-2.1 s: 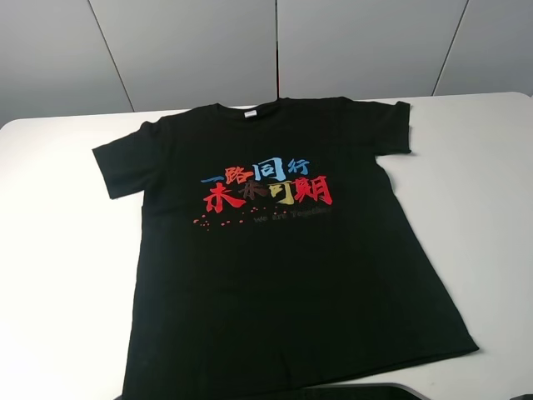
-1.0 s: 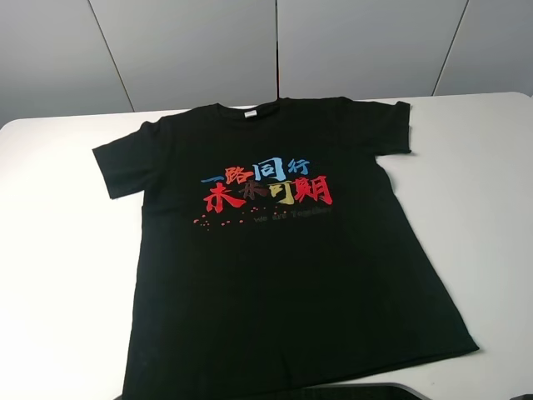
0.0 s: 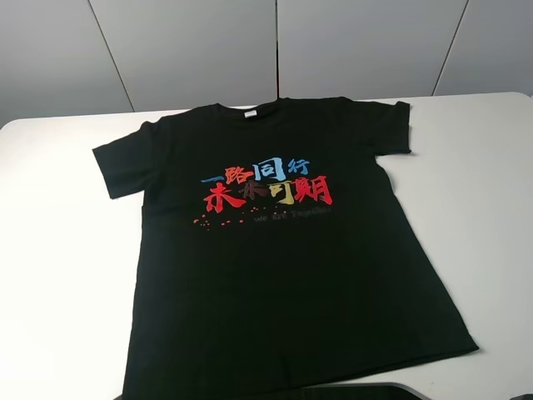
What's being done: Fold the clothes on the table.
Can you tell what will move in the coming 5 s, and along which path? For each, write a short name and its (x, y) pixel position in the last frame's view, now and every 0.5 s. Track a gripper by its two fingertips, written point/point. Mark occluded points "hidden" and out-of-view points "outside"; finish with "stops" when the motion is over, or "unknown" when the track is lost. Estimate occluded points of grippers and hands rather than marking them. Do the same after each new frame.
left gripper: outside (2, 61)/(8, 50) (90, 132)/(113, 123) (156, 196)/(162, 176) (153, 212)/(160, 189) (151, 223)/(158, 198) (150, 222)/(158, 199) (149, 220)/(158, 201) (148, 218)/(154, 204) (147, 216)/(151, 208) (143, 217)/(147, 212)
right gripper: outside outside (412, 99)/(408, 84) (362, 179)/(363, 161) (358, 191)/(358, 172) (354, 199)/(354, 180) (351, 197)/(350, 179) (346, 197)/(345, 179) (353, 198)/(353, 181) (365, 197)/(364, 182) (388, 194)/(382, 182)

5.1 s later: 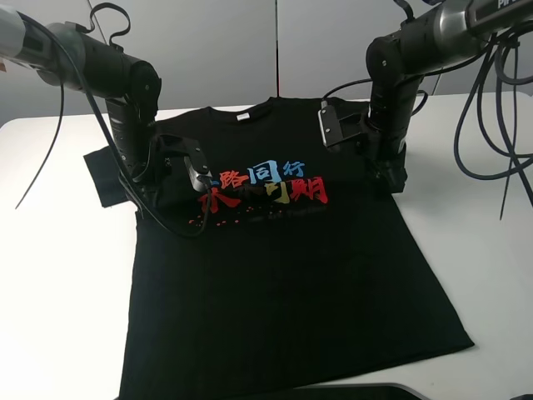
black printed T-shirt: (272, 246) (272, 245) (269, 225) (271, 155) (279, 92) (250, 201) (240, 208) (236, 208) (236, 205) stops
left gripper: (142, 217)/(146, 212) (142, 217)/(146, 212) (146, 196)/(150, 192) (153, 158)/(157, 155) outside (80, 214)/(87, 210) (89, 207)/(94, 203) (103, 203)/(108, 199) (120, 202)/(125, 197) (111, 173)/(124, 167) (87, 165)/(119, 164)
right gripper: (393, 193)/(386, 182) (393, 193)/(388, 187) (390, 164)/(386, 161) (384, 112)/(381, 109) outside (379, 194)/(375, 189) (367, 183)/(363, 179) (357, 182)/(352, 176) (349, 184)/(343, 178) (377, 142)/(360, 141) (394, 158)/(361, 153)

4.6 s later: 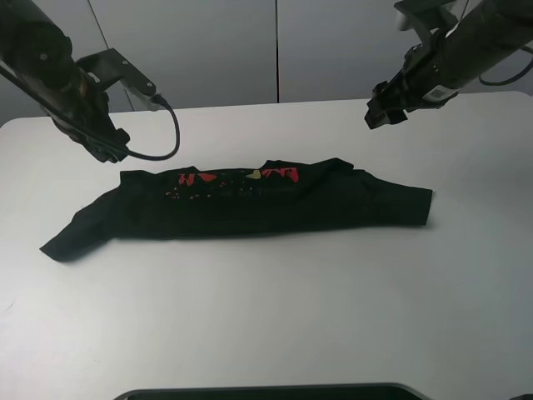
black printed T-shirt: (236, 203) (236, 203) (232, 204) (216, 205) (217, 208) (358, 181) (303, 203) (274, 212) stops
left gripper: (105, 162)/(122, 155) (79, 166)/(118, 168) (61, 168)/(116, 177) (64, 164)/(119, 173) (66, 162)/(120, 172) (65, 162)/(119, 173) (65, 162)/(119, 173) (65, 162)/(119, 172) (65, 162)/(119, 172) (63, 164)/(117, 174) (61, 165)/(115, 176)
right gripper: (390, 125)/(369, 126) (395, 170)/(358, 164) (393, 206)/(347, 194) (363, 211)/(335, 202) (346, 214)/(336, 211) (463, 127)/(457, 124) (340, 186)/(334, 182) (260, 194)/(238, 183) (255, 166)/(219, 154) (287, 180)/(249, 172) (282, 213)/(239, 198)

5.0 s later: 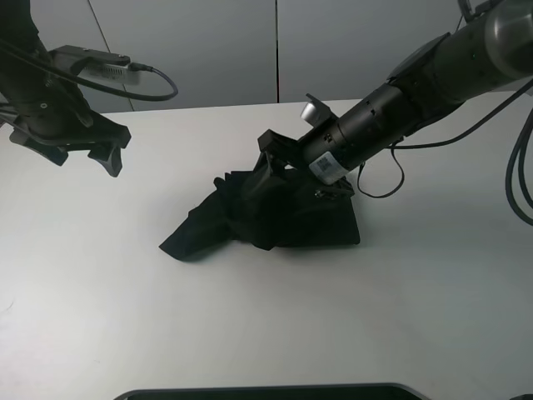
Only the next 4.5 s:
left gripper: (61, 165)/(115, 176) (61, 166)/(116, 176) (53, 152)/(109, 163) (11, 52)/(34, 62) outside outside outside outside outside outside
right gripper: (288, 212)/(245, 198) (217, 222)/(172, 203) (211, 225)/(168, 207) (207, 215)/(166, 201) (283, 50)/(183, 47) outside outside outside outside outside

